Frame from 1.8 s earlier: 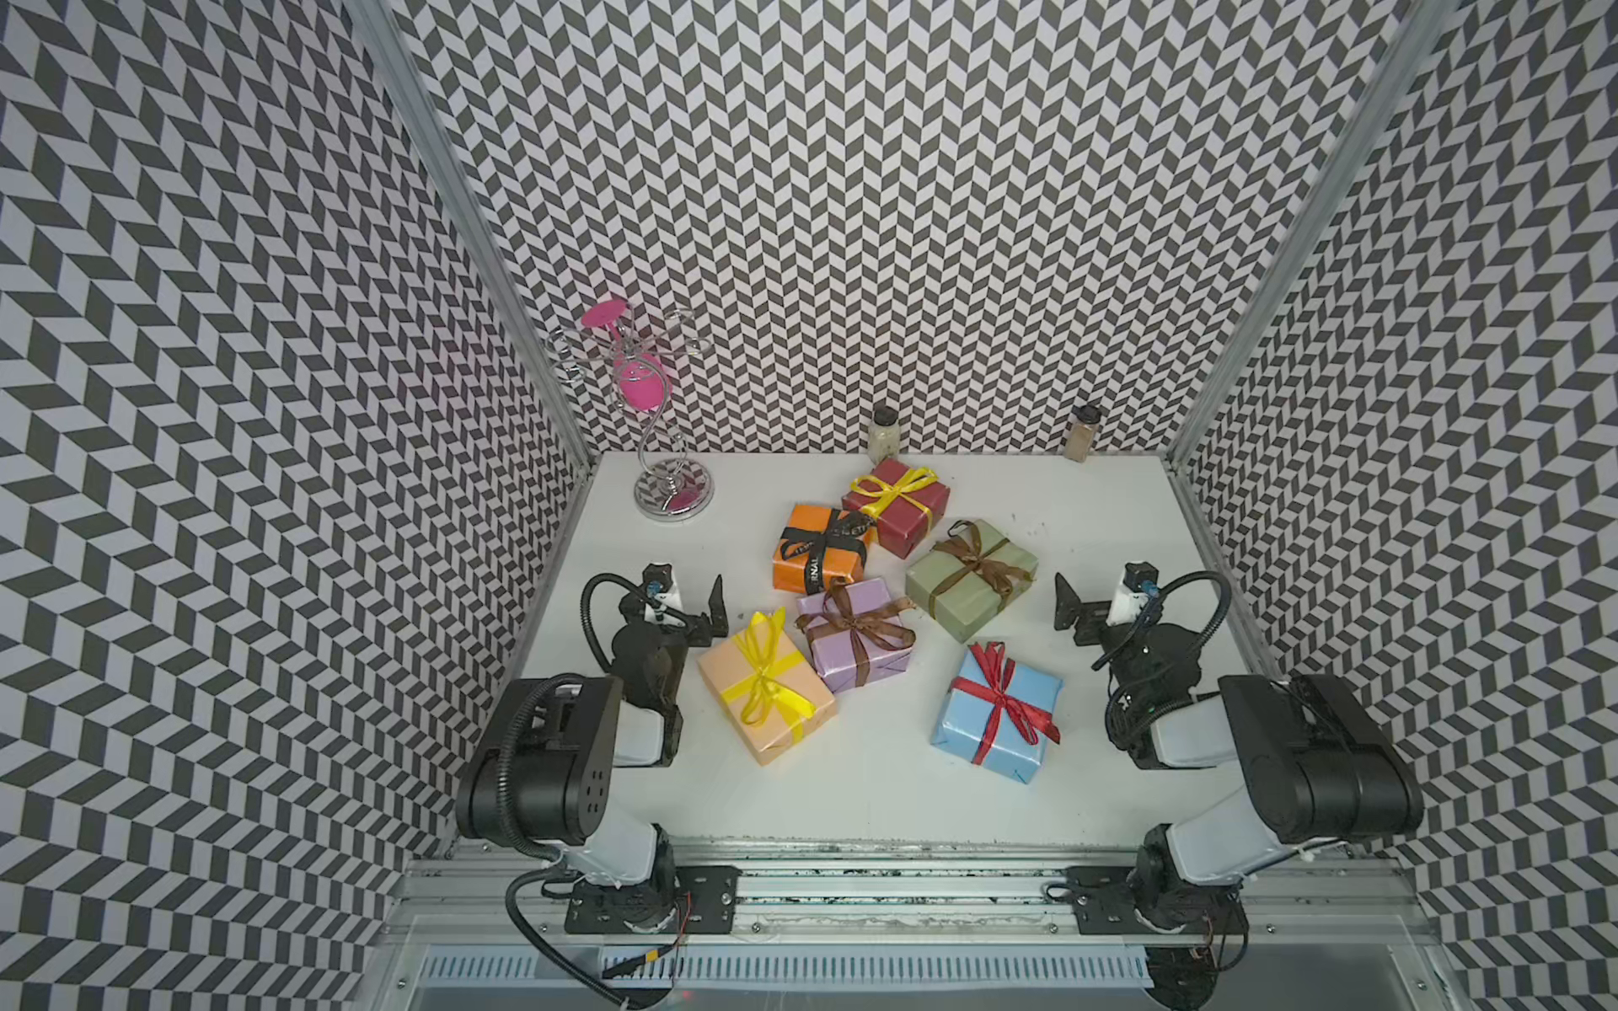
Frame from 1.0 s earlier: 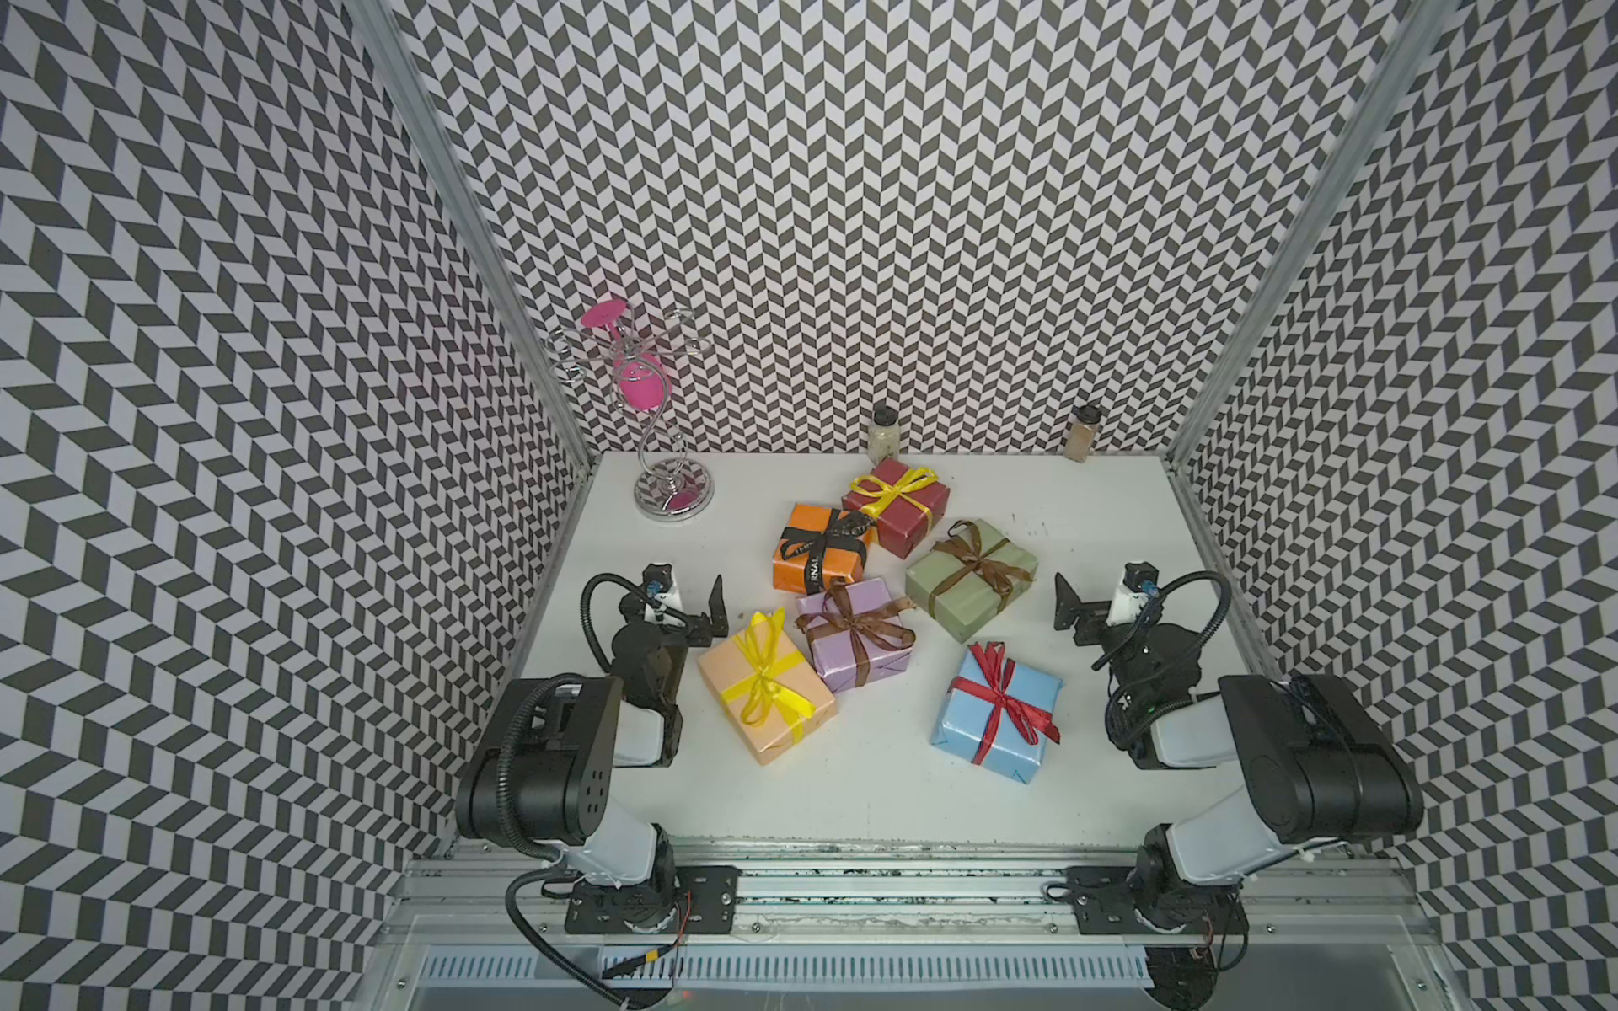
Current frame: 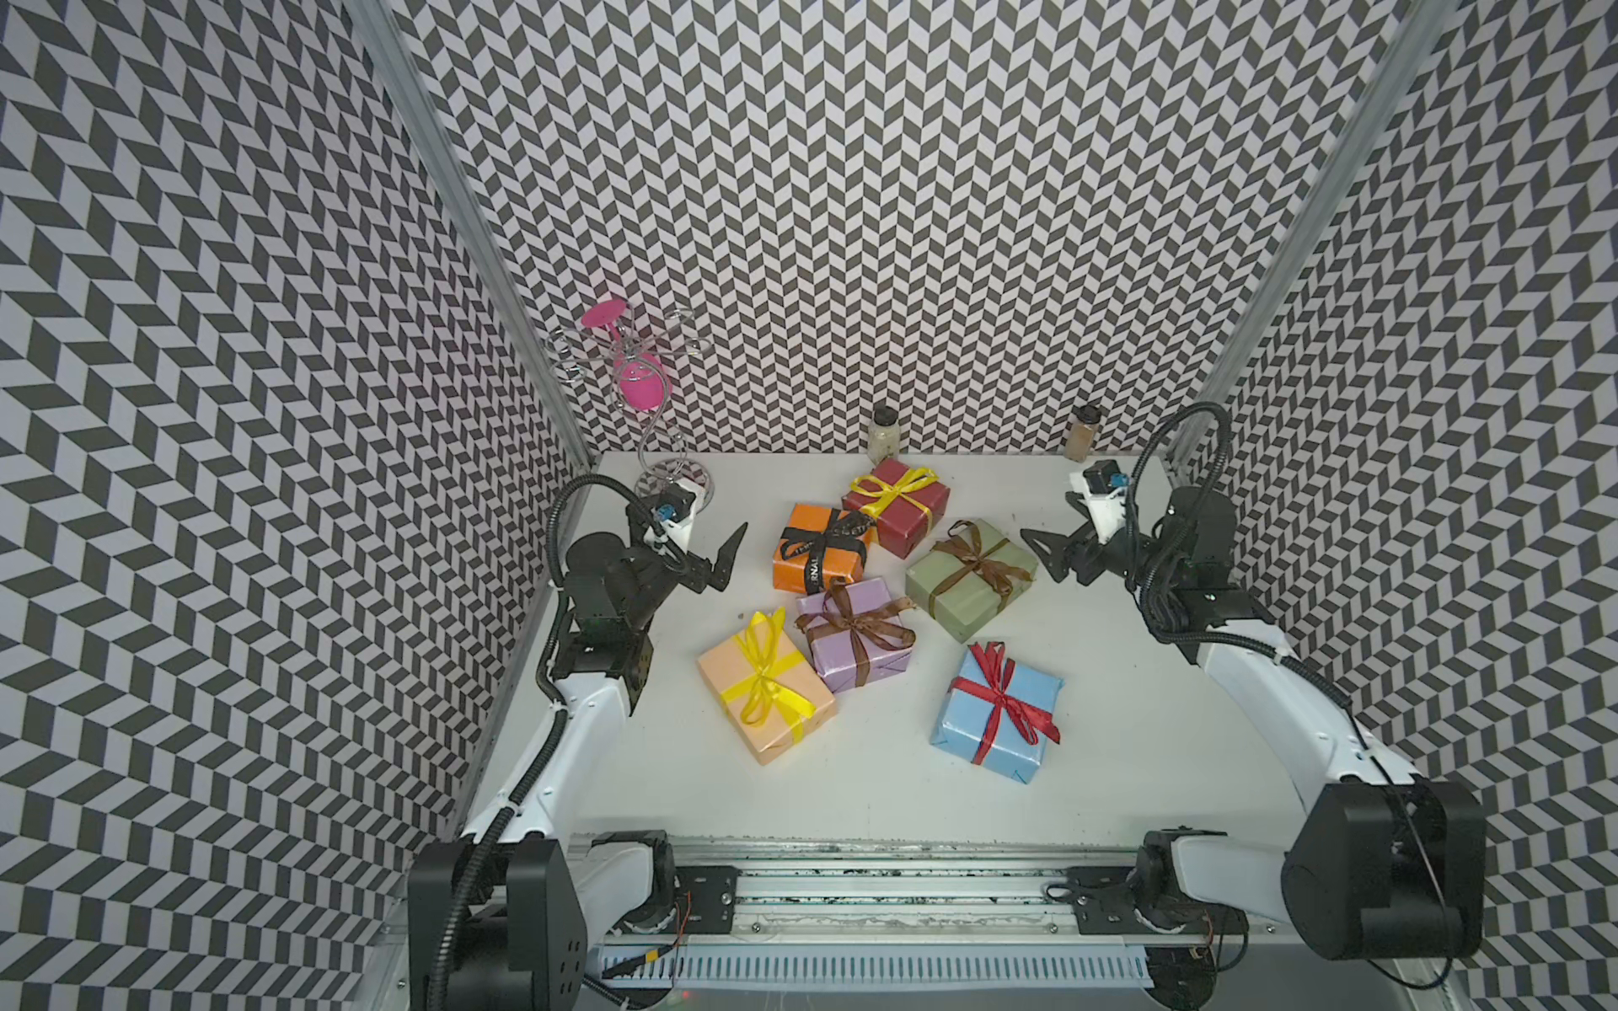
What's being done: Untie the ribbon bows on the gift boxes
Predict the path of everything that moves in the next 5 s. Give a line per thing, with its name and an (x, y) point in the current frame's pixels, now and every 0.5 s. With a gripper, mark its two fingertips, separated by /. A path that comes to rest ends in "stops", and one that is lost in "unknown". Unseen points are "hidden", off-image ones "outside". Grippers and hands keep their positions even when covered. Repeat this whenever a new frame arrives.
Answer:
brown ribbon: (857, 627) (857, 627) (857, 627) (857, 627) (859, 627) (861, 627) (866, 625) (876, 618) (886, 606) (897, 593) (901, 591)
robot's left gripper: (681, 490)/(743, 524) (752, 537)/(801, 582) (788, 565)/(830, 613) (796, 574)/(836, 621) (806, 583)/(844, 631) (811, 590)/(847, 638) (807, 589)/(844, 635) stops
robot's right gripper: (1021, 532)/(1062, 498) (916, 600)/(932, 575) (903, 601)/(917, 583) (902, 611)/(913, 596) (899, 611)/(908, 600) (897, 604)/(900, 599) (900, 597)/(901, 595) (913, 561)/(914, 560) (956, 495)/(957, 493) (1001, 449)/(1002, 447) (997, 474)/(1010, 464)

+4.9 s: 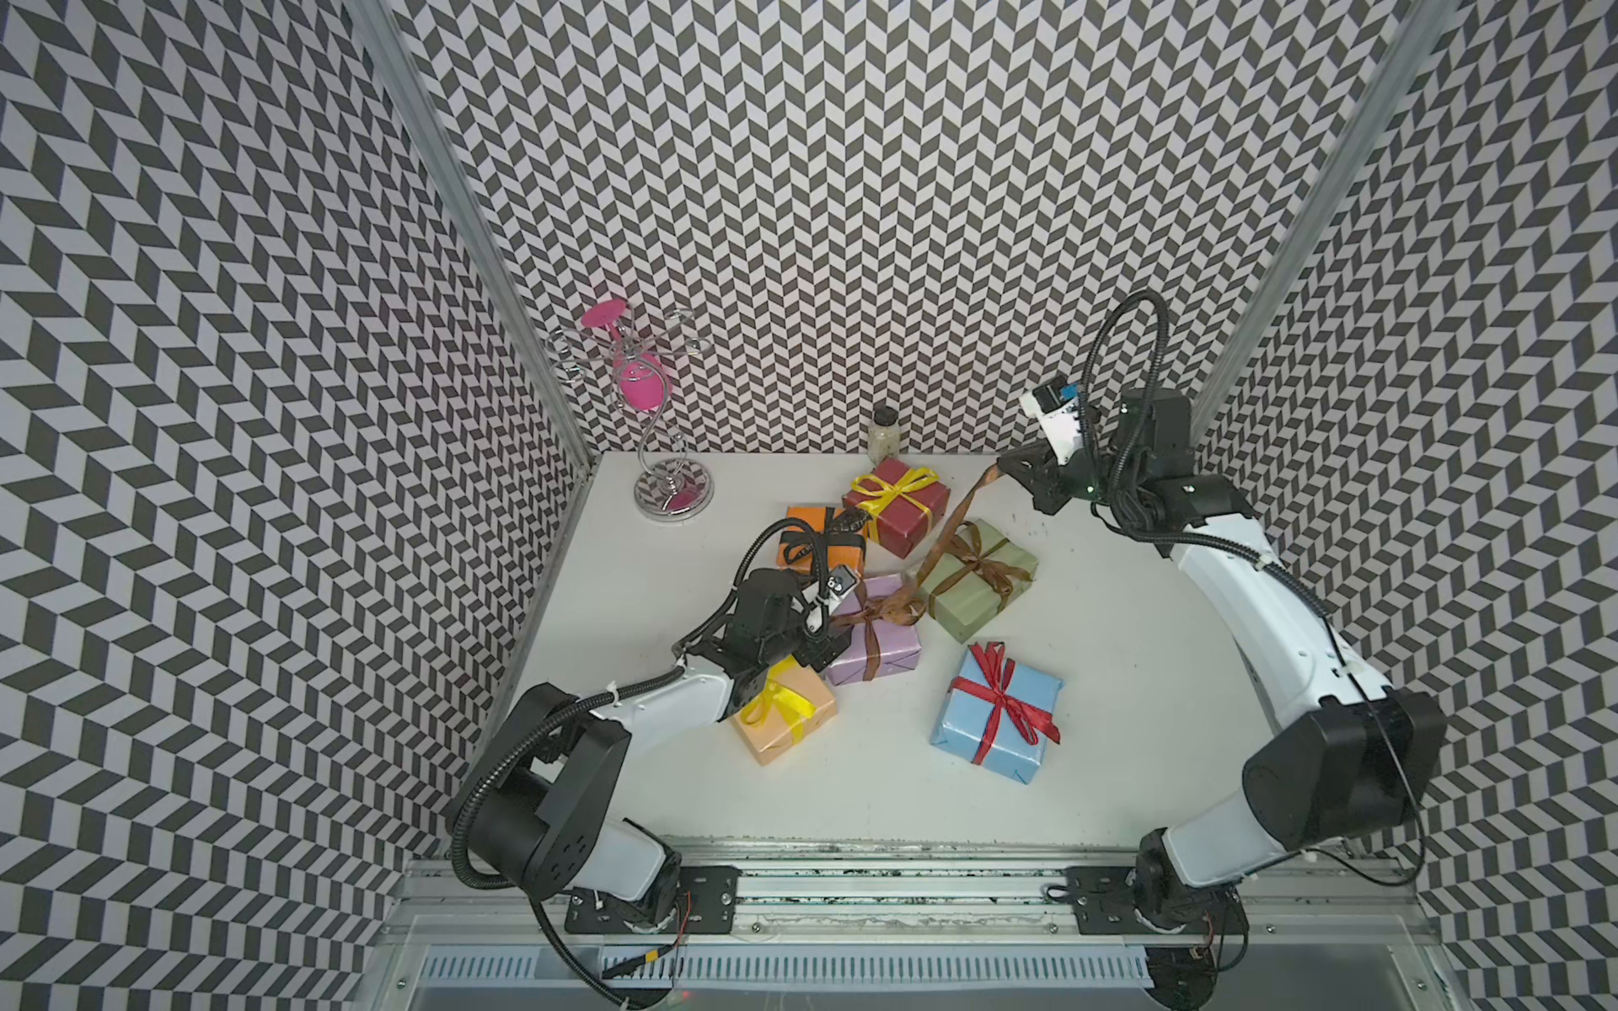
brown ribbon: (905, 586) (885, 608) (877, 617) (876, 617) (875, 617) (873, 619) (871, 621) (870, 622) (870, 624) (872, 624) (863, 643)
robot's left gripper: (812, 580)/(850, 626) (797, 564)/(836, 610) (800, 570)/(837, 615) (822, 587)/(844, 618) (826, 598)/(827, 599) (767, 553)/(770, 556) (760, 550)/(797, 581) (799, 576)/(832, 609) (801, 564)/(835, 596) (800, 554)/(835, 584) (798, 546)/(835, 576)
robot's right gripper: (1000, 461)/(1004, 457) (942, 547)/(963, 516) (899, 614)/(912, 595) (899, 615)/(913, 595) (900, 615)/(915, 594) (895, 602)/(910, 582) (878, 625)/(889, 604) (868, 637)/(882, 619) (857, 639)/(867, 625) (868, 642)/(870, 640) (901, 726)/(898, 708)

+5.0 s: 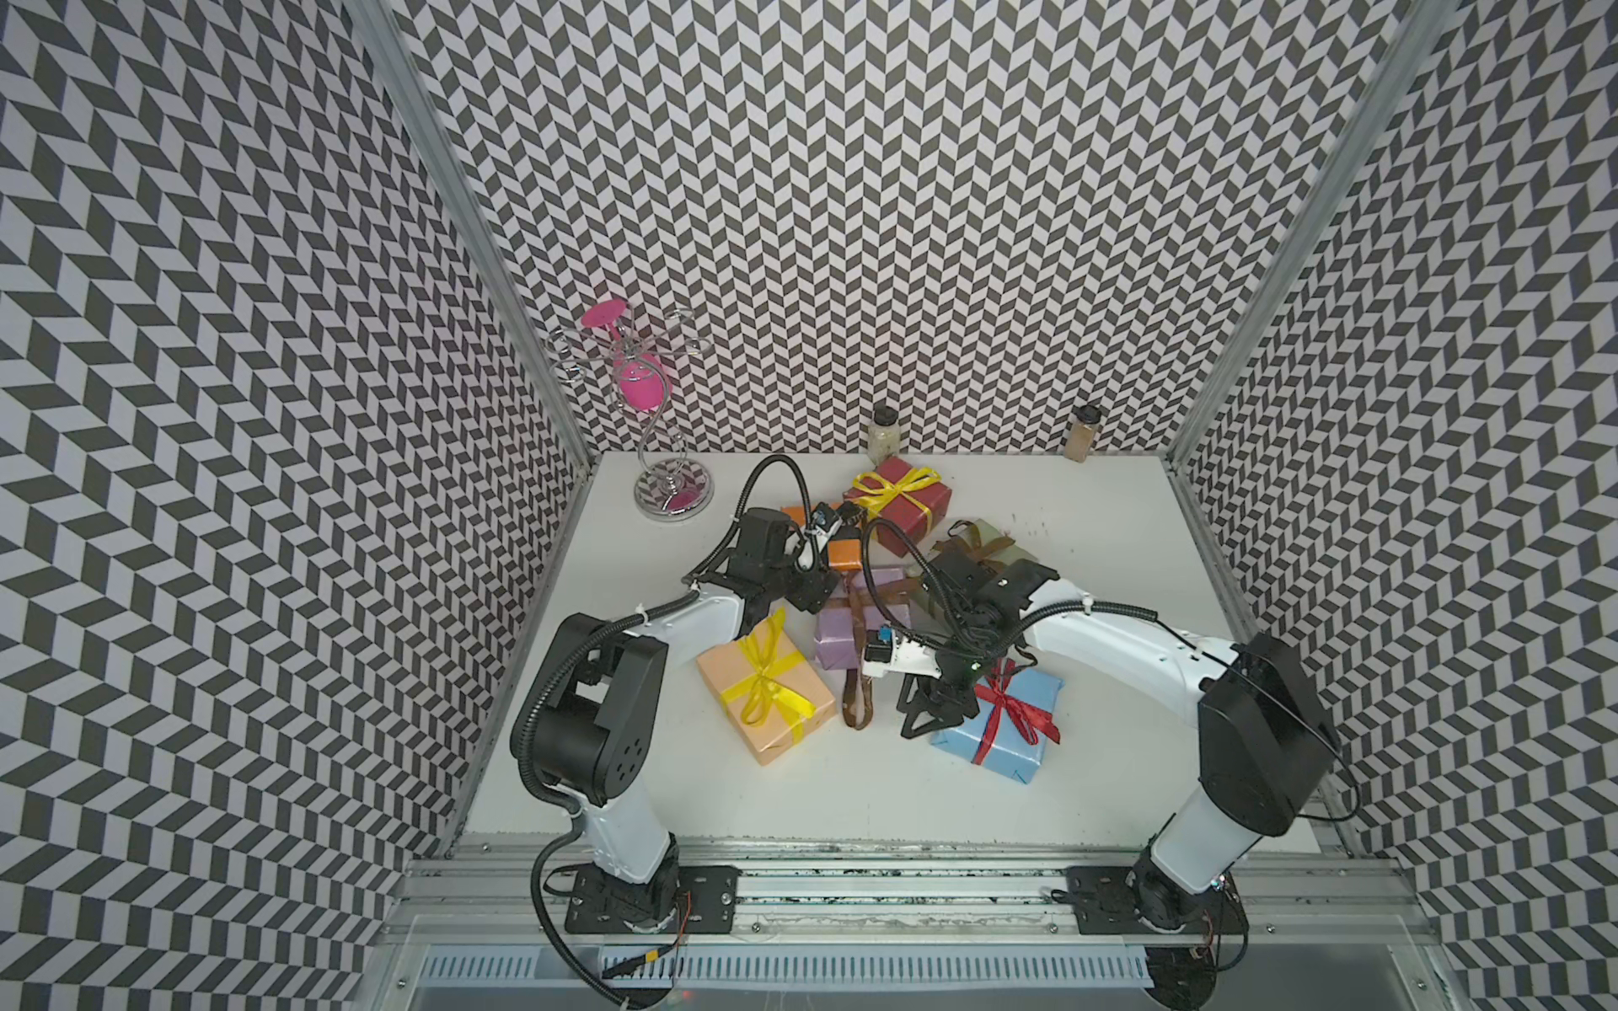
brown ribbon: (862, 645) (860, 647) (861, 651) (862, 655) (865, 659) (872, 672) (869, 692) (871, 714) stops
robot's right gripper: (905, 735)/(901, 712) (868, 645)/(880, 614) (848, 627)/(863, 607) (849, 626)/(862, 611) (861, 626)/(862, 625) (898, 744)/(897, 742) (884, 726)/(878, 675) (879, 644)/(885, 611) (885, 633)/(890, 604) (877, 623)/(883, 596) (871, 626)/(875, 601)

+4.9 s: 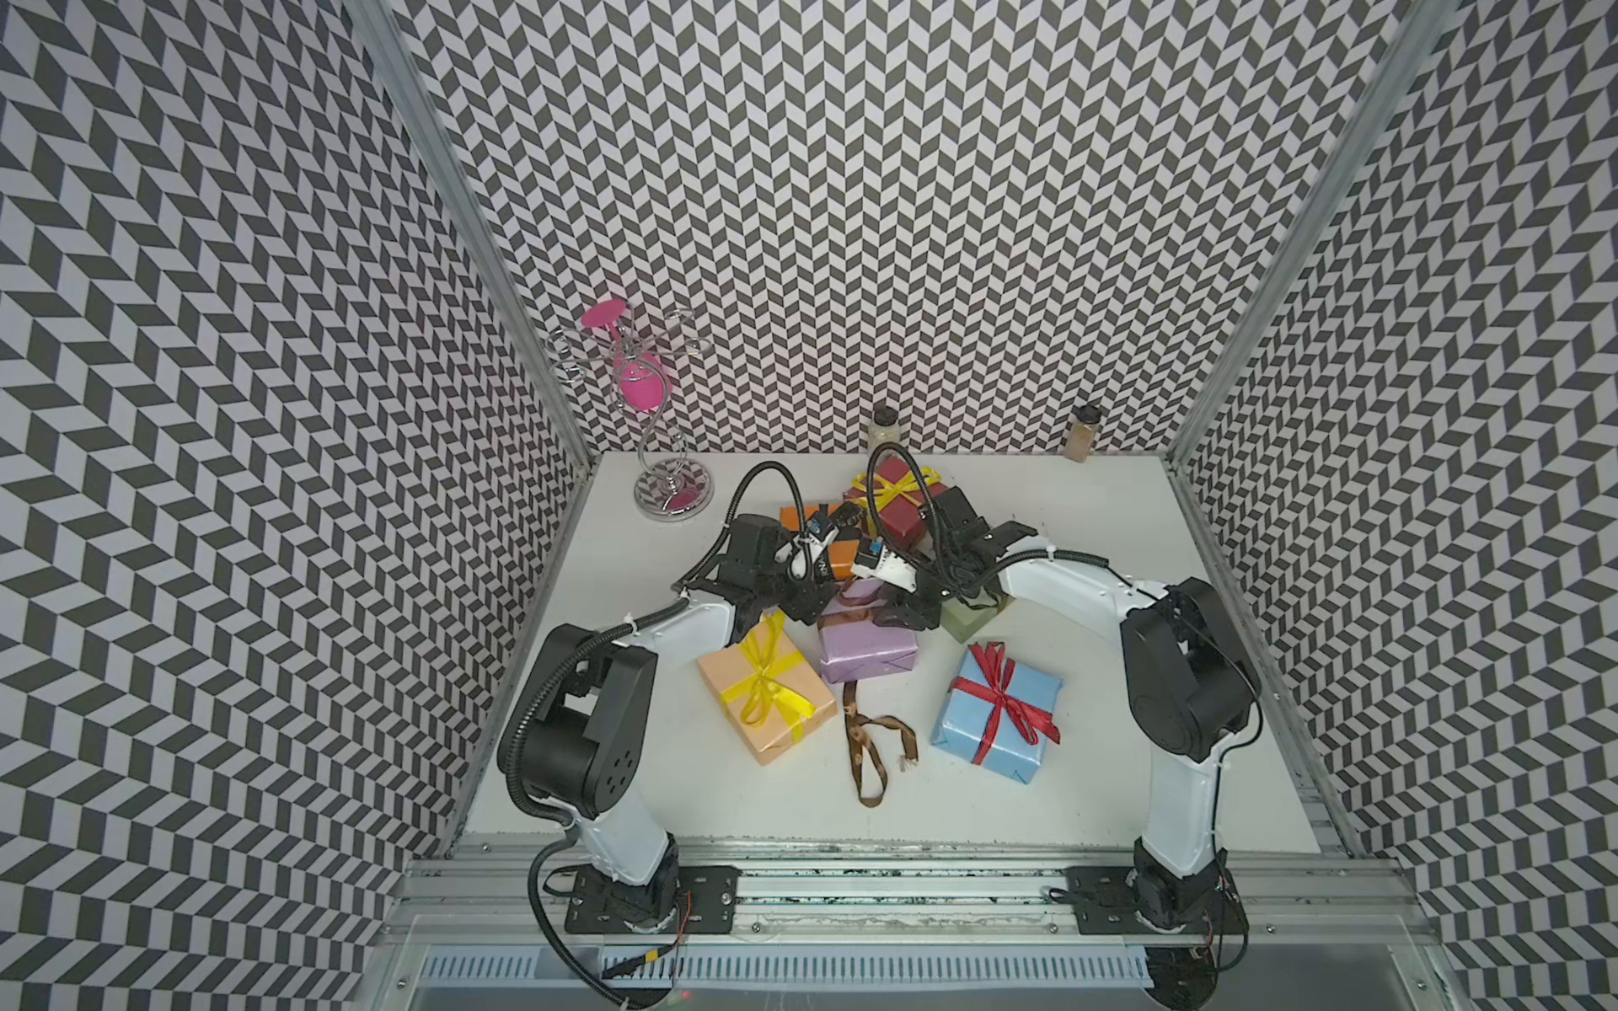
brown ribbon: (872, 715) (872, 715) (871, 713) (869, 708) (868, 684) (871, 630) (877, 571) (887, 538) (890, 556) (900, 523) (924, 496)
robot's left gripper: (800, 556)/(837, 589) (800, 556)/(837, 590) (800, 557)/(837, 590) (801, 558)/(838, 592) (802, 562)/(838, 596) (802, 564)/(839, 598) (804, 565)/(840, 600) (803, 568)/(839, 603) (810, 551)/(845, 591) (840, 577)/(863, 631) (849, 588)/(873, 641)
robot's right gripper: (875, 624)/(879, 599) (868, 621)/(870, 605) (869, 625)/(869, 623) (864, 619)/(864, 618) (871, 579)/(871, 577) (896, 518)/(897, 516) (925, 426)/(925, 423) (940, 391)/(941, 388) (932, 415)/(933, 412) (936, 388)/(937, 385) (959, 339)/(961, 336)

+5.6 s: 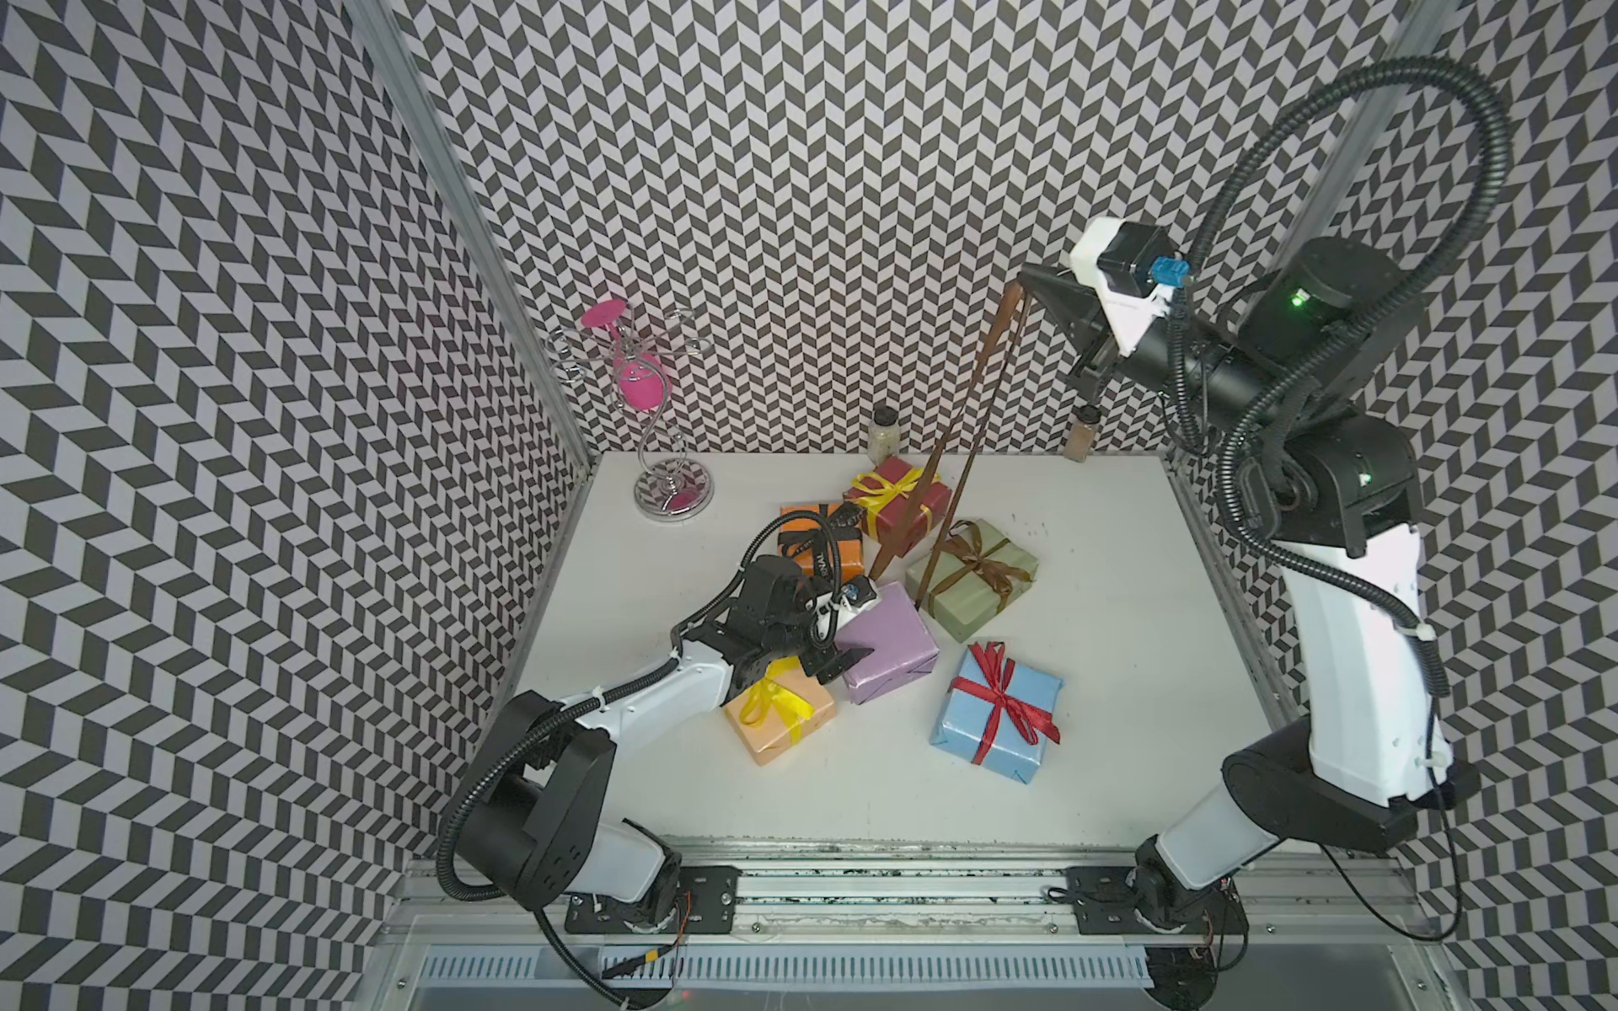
brown ribbon: (953, 463) (1013, 457) (1081, 452) (1188, 494) (1224, 574) (1168, 645) (1148, 643) (1135, 647) stops
robot's left gripper: (846, 599)/(870, 650) (842, 599)/(868, 648) (838, 597)/(864, 646) (835, 595)/(862, 643) (832, 587)/(860, 635) (833, 577)/(862, 626) (830, 573)/(860, 623) (818, 572)/(851, 620) (815, 570)/(848, 618) (829, 566)/(860, 614) (830, 567)/(860, 615)
robot's right gripper: (1023, 274)/(1026, 270) (1130, 241)/(1134, 238) (1276, 212)/(1282, 209) (1458, 180)/(1467, 179) (1462, 247)/(1469, 246) (1261, 414)/(1265, 413) (1159, 465)/(1161, 464) (1107, 511)/(1135, 507) (1078, 534)/(1111, 512) (1060, 658)/(1084, 639) (1058, 695)/(1074, 669)

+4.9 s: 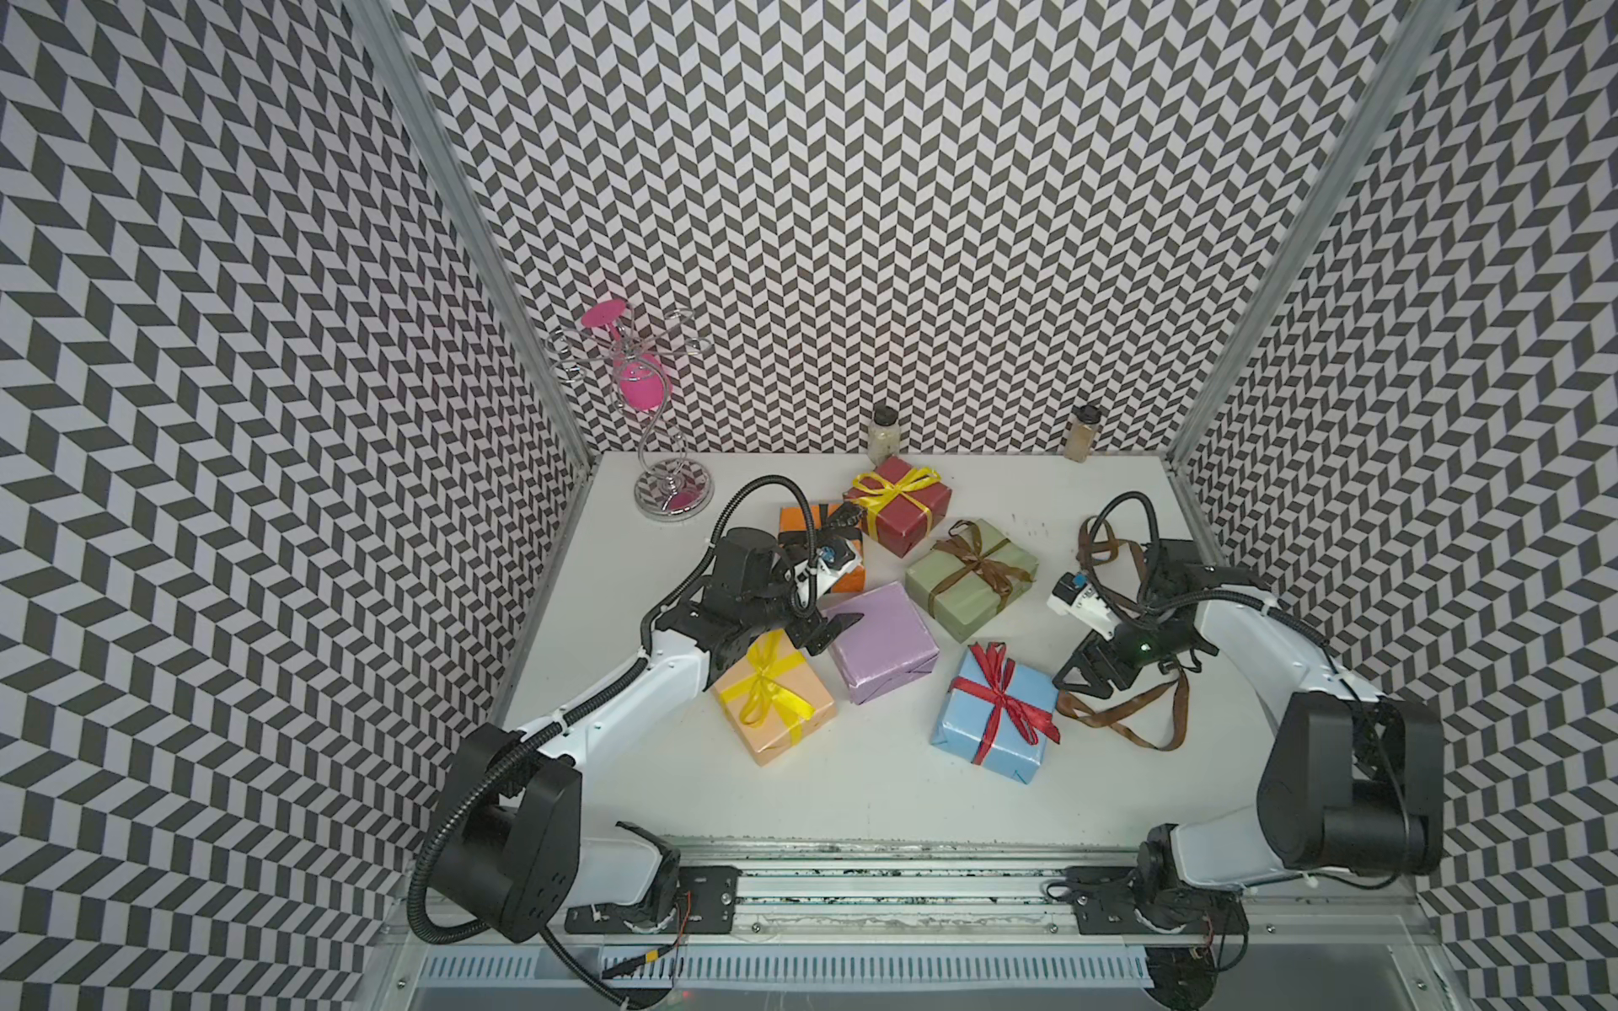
robot's left gripper: (830, 566)/(860, 615) (830, 570)/(860, 618) (835, 572)/(865, 621) (891, 591)/(913, 645) (924, 604)/(944, 660) (935, 601)/(958, 654) (935, 604)/(959, 656) (936, 603)/(960, 655) (935, 603)/(960, 655) (933, 604)/(958, 656) (929, 616)/(951, 673)
robot's right gripper: (1056, 685)/(1074, 659) (1052, 721)/(1059, 699) (1021, 650)/(1029, 635) (1037, 676)/(1046, 651) (1038, 703)/(1044, 678) (1039, 710)/(1042, 689) (1041, 710)/(1041, 701) (1035, 698)/(1035, 685) (1034, 701)/(1034, 691) (1031, 690)/(1031, 688) (1035, 650)/(1036, 648)

